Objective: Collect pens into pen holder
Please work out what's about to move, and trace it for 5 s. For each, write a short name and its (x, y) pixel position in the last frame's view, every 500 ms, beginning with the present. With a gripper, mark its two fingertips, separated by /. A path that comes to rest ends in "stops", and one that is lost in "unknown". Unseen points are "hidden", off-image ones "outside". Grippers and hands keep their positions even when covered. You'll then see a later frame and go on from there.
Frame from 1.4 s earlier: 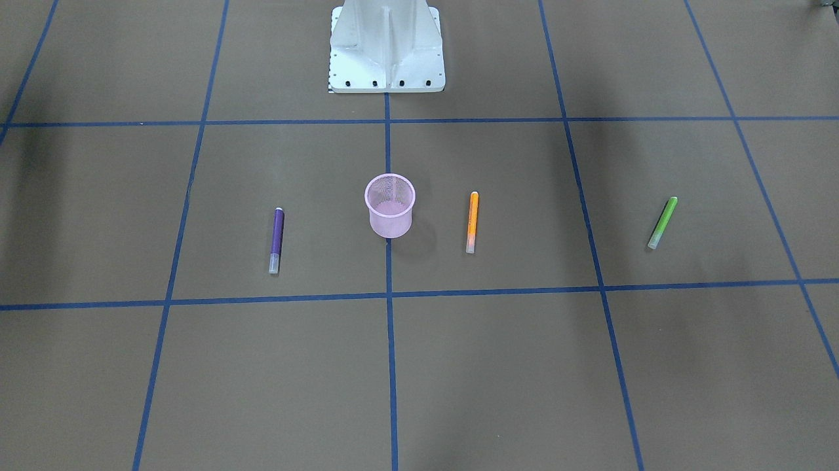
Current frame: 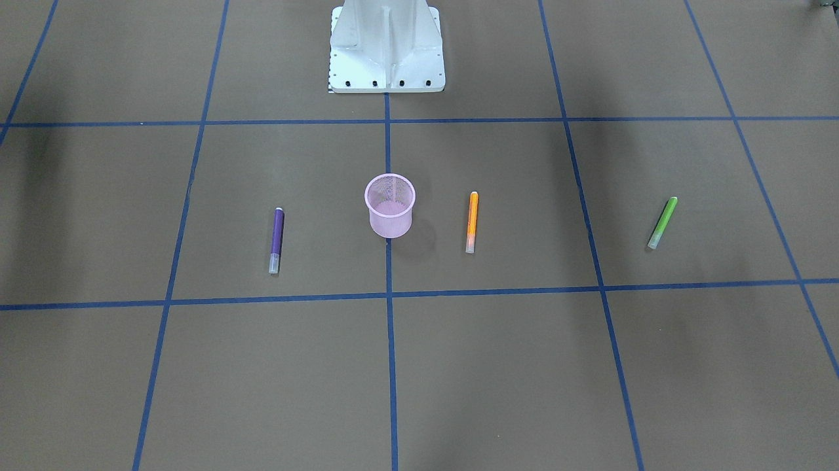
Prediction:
robot's left gripper: outside outside/(817, 153) stops
robot's right gripper: outside outside outside outside outside outside outside outside outside outside (28, 234)/(18, 236)

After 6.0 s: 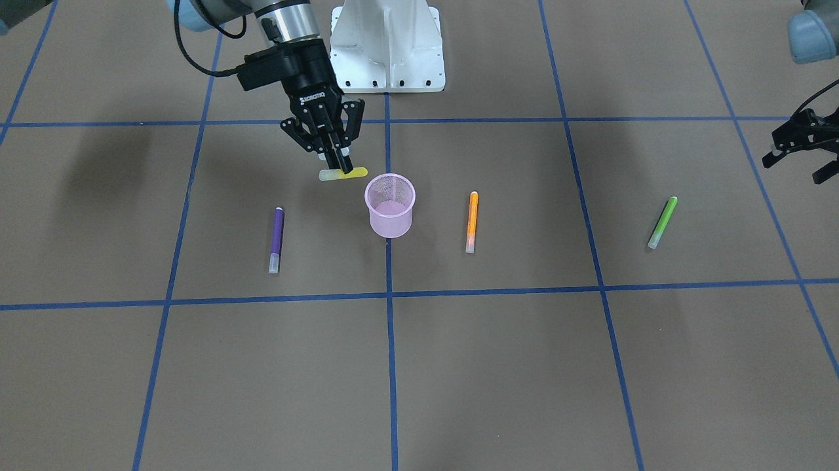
yellow pen: (343, 173) (358, 184) (372, 195) (382, 202) (388, 207) stops
robot's left gripper: (814, 181)/(766, 165) (792, 190)/(744, 174) (773, 197)/(725, 183) (743, 203)/(694, 189) (699, 204)/(657, 189) (694, 221)/(658, 202) (672, 226)/(640, 206) (672, 231)/(644, 214) (677, 237)/(651, 220) (677, 238)/(652, 223) (671, 235)/(657, 226)
robot's right gripper: (347, 174)/(339, 176) (385, 184)/(377, 186) (384, 190)/(376, 191) (389, 180)/(360, 184) (330, 180)/(283, 186) (181, 199)/(131, 202) (98, 199)/(46, 203) (92, 200)/(40, 204) stops

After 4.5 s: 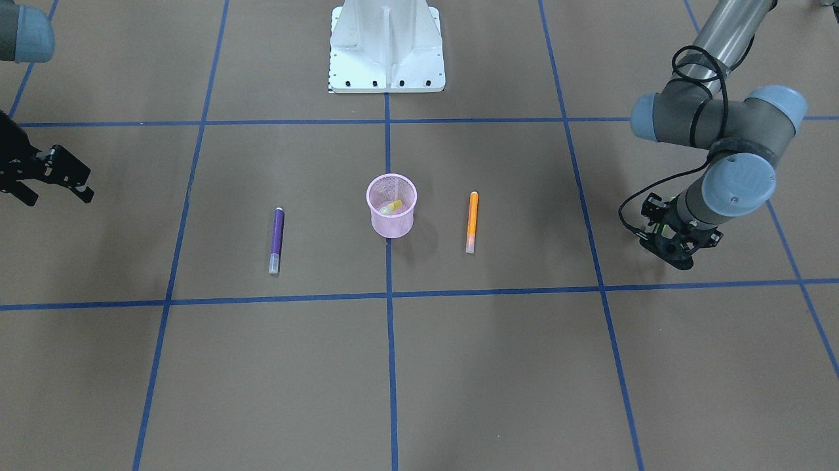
green pen: (662, 222) (662, 222) (662, 222) (639, 215) (590, 201) (513, 188) (437, 193) (394, 198) (392, 202) stops
robot's left gripper: (677, 238)/(652, 223) (671, 235)/(657, 226) (667, 232)/(661, 228) (663, 230)/(656, 226) (584, 204)/(576, 199) (445, 187)/(438, 182) (399, 197)/(392, 193) (385, 200)/(379, 196) (383, 197)/(372, 191) (415, 198)/(373, 178) (502, 201)/(451, 187)
robot's right gripper: (90, 200)/(38, 204) (90, 201)/(39, 204) (91, 201)/(39, 204) (85, 203)/(33, 206) (79, 207)/(26, 209) (84, 210)/(32, 213) (90, 216)/(38, 217) (96, 217)/(45, 219) (125, 220)/(76, 220) (214, 215)/(168, 214) (267, 216)/(224, 216)

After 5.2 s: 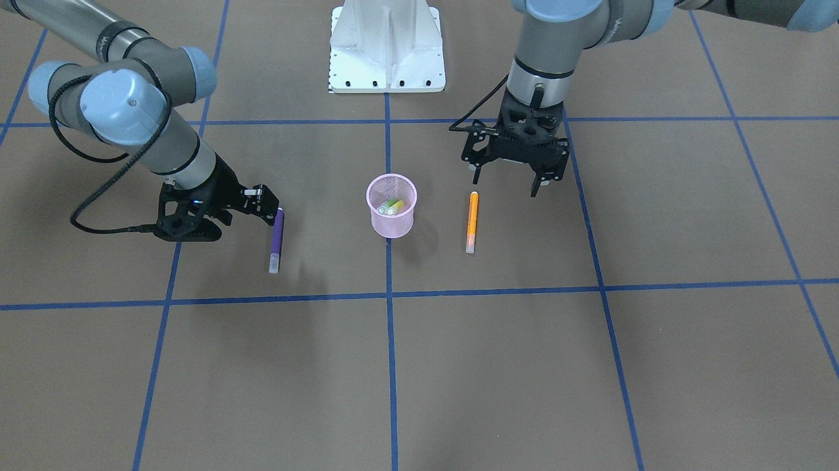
purple pen: (277, 241) (277, 241) (277, 241) (277, 241) (277, 241) (277, 241) (277, 241) (277, 241) (277, 241) (282, 238) (293, 232)
robot's left gripper: (531, 192)/(479, 180) (568, 170)/(514, 161) (573, 159)/(518, 150) stops
robot's right gripper: (273, 222)/(233, 223) (278, 235)/(243, 238) (293, 229)/(260, 232) (291, 233)/(263, 236) (294, 238)/(270, 240) (291, 240)/(268, 242) (288, 240)/(267, 242) (287, 240)/(266, 242) (287, 241)/(266, 243) (285, 241)/(268, 242) (284, 241)/(275, 242)

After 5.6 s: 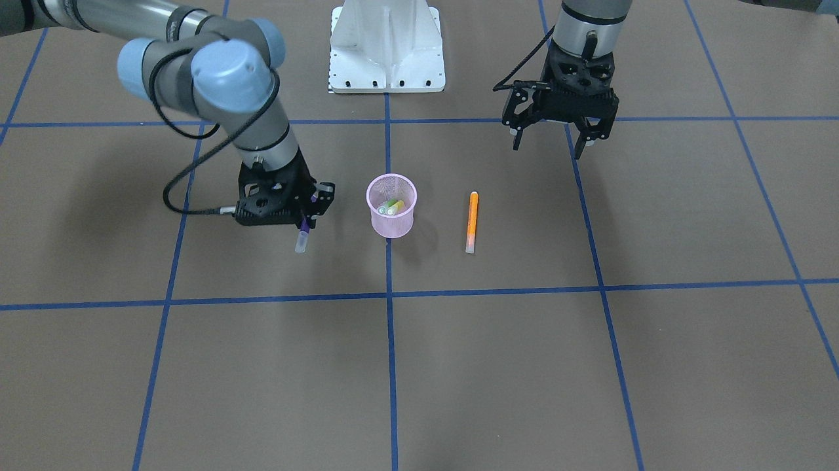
purple pen: (305, 225) (332, 209) (358, 194) (384, 178) (386, 204) stops
robot's left gripper: (573, 156)/(518, 147) (577, 158)/(522, 150) (579, 161)/(524, 153) (578, 164)/(524, 157) (573, 171)/(520, 164) (547, 194)/(498, 186) (524, 211)/(485, 198) (498, 223)/(460, 211) (494, 229)/(458, 218) (487, 231)/(456, 222) (481, 230)/(463, 225)
robot's right gripper: (318, 220)/(309, 221) (362, 185)/(353, 185) (388, 174)/(379, 175) (389, 188)/(379, 189) (394, 190)/(369, 193) (368, 173)/(318, 182) (270, 193)/(218, 202) (191, 209)/(138, 218) (176, 209)/(124, 218) stops

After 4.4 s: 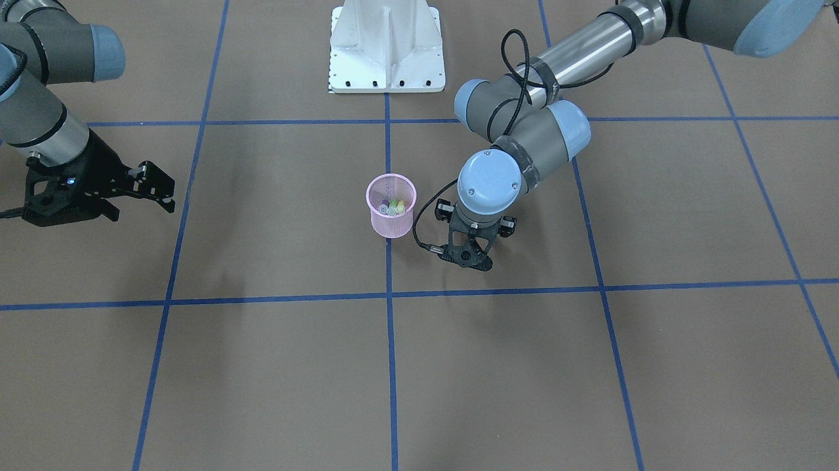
orange pen: hidden hidden hidden hidden (393, 191) (386, 189) (375, 186) (377, 191) (379, 197) stops
robot's left gripper: (488, 231)/(455, 221) (481, 230)/(462, 225) (475, 228)/(468, 226) (460, 222)/(452, 220) (423, 199)/(414, 196) (382, 188)/(375, 184) (377, 188)/(369, 184) (379, 191)/(371, 186) (419, 195)/(378, 170) (593, 213)/(542, 195) (769, 192)/(717, 187)
robot's right gripper: (172, 209)/(121, 218) (173, 210)/(121, 218) (171, 209)/(119, 217) (159, 210)/(107, 219) (156, 211)/(104, 220) (156, 212)/(103, 221) (155, 212)/(103, 221) (155, 212)/(103, 221) (148, 214)/(96, 222) (62, 228)/(4, 236) outside

